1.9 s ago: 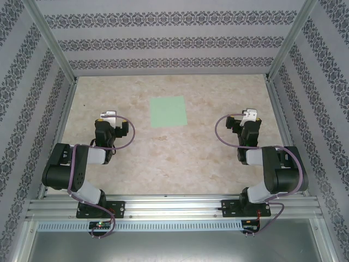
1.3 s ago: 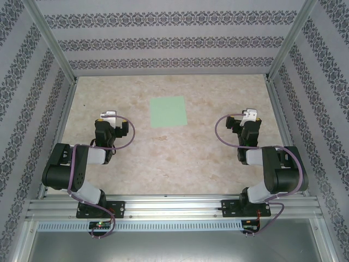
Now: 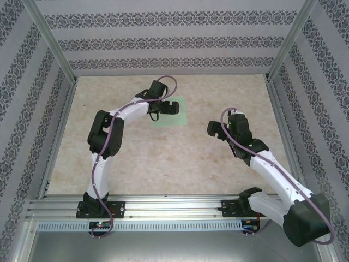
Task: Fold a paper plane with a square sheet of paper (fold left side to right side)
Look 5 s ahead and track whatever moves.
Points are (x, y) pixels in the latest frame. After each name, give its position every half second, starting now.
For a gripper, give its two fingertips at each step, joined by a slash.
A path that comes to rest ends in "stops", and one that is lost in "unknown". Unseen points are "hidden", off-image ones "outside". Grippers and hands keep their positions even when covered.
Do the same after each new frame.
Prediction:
light green paper sheet: (168, 111) (168, 117) (169, 127) (171, 138) (171, 138) (171, 138) (171, 137) (172, 135) (176, 128) (182, 111) (183, 100)
robot's left gripper: (159, 109)/(175, 109) (162, 118)/(178, 118) (162, 135)/(178, 137) (161, 137)/(178, 138) (152, 138)/(165, 134) (155, 136)/(167, 133) (157, 136)/(168, 132) (157, 136)/(168, 132) (151, 132)/(163, 128) (153, 129)/(162, 123) (168, 114)/(172, 110)
robot's right gripper: (211, 125)/(230, 129) (215, 129)/(234, 134) (211, 131)/(229, 136) (199, 132)/(215, 136) (179, 135)/(195, 139) (178, 138)/(194, 143) (176, 139)/(191, 143) (172, 141)/(180, 143) (178, 136)/(180, 137) (191, 114)/(192, 115) (191, 112)/(191, 112)

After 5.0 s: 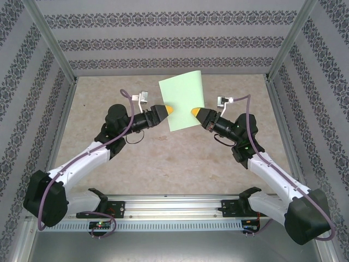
light green paper sheet: (183, 100) (181, 104) (179, 144) (176, 146) (178, 140) (178, 140) (181, 138) (185, 138) stops
robot's left gripper: (168, 114)/(172, 110) (175, 116)/(175, 116) (167, 149)/(167, 149) (162, 152)/(163, 152) (165, 144)/(165, 144) (163, 145)/(169, 145) (173, 137)/(180, 135) (178, 140)/(186, 138) stops
robot's right gripper: (191, 111)/(191, 112) (192, 114)/(194, 118) (207, 128)/(218, 134) (192, 147)/(195, 149) (185, 141)/(188, 143) (184, 142)/(188, 144) (184, 142)/(187, 144) (186, 143)/(189, 145) (196, 137)/(200, 140) (190, 123)/(195, 129) (180, 120)/(186, 126)

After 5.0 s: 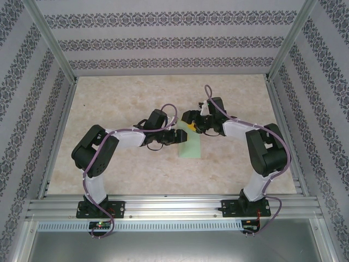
robot's right gripper: (180, 120)/(187, 126) (182, 126)/(184, 128) (188, 127)/(188, 127) (191, 131)/(192, 131) (193, 131)/(194, 132) (201, 127)/(206, 130) (205, 130)/(210, 133) (204, 130)/(210, 134) (203, 134)/(208, 137) (203, 134)/(208, 137) (200, 136)/(205, 139)

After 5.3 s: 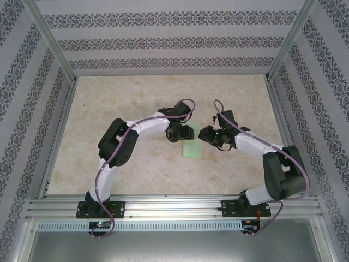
robot's left gripper: (180, 141)/(190, 139) (180, 141)/(190, 139) (180, 141)/(190, 139) (180, 141)/(191, 139) (180, 141)/(191, 139) (180, 141)/(191, 139) (180, 141)/(191, 139) (180, 140)/(191, 139) (186, 132)/(193, 130) (189, 138)/(194, 137) (186, 140)/(191, 139)
robot's right gripper: (199, 137)/(203, 139) (200, 137)/(204, 139) (201, 138)/(204, 139) (202, 139)/(204, 140) (201, 140)/(202, 141) (198, 143)/(199, 144) stops

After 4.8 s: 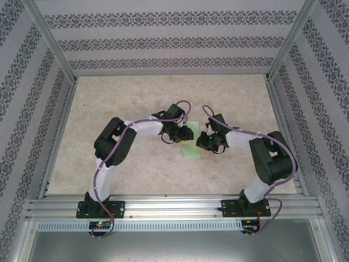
robot's left gripper: (186, 140)/(191, 139) (186, 140)/(191, 139) (186, 140)/(191, 139) (186, 141)/(191, 140) (188, 146)/(193, 145) (192, 154)/(198, 154) (193, 160)/(199, 161) (189, 150)/(195, 149) stops
robot's right gripper: (197, 146)/(198, 146) (198, 144)/(199, 145) (193, 124)/(194, 125) (192, 129)/(193, 129) (191, 130)/(191, 130) (191, 130)/(191, 130) (190, 130)/(191, 130) (190, 129)/(191, 129) (190, 129)/(191, 129) (197, 114)/(199, 116) (204, 153)/(204, 153)

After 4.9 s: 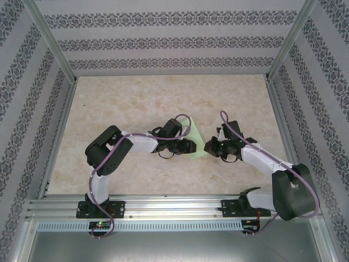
robot's left gripper: (190, 152)/(196, 151) (190, 152)/(196, 151) (191, 151)/(197, 150) (193, 147)/(198, 146) (190, 145)/(196, 144) (179, 132)/(185, 130) (174, 123)/(180, 121) (170, 125)/(176, 123) (185, 131)/(191, 130) (181, 127)/(187, 126) (177, 120)/(183, 118)

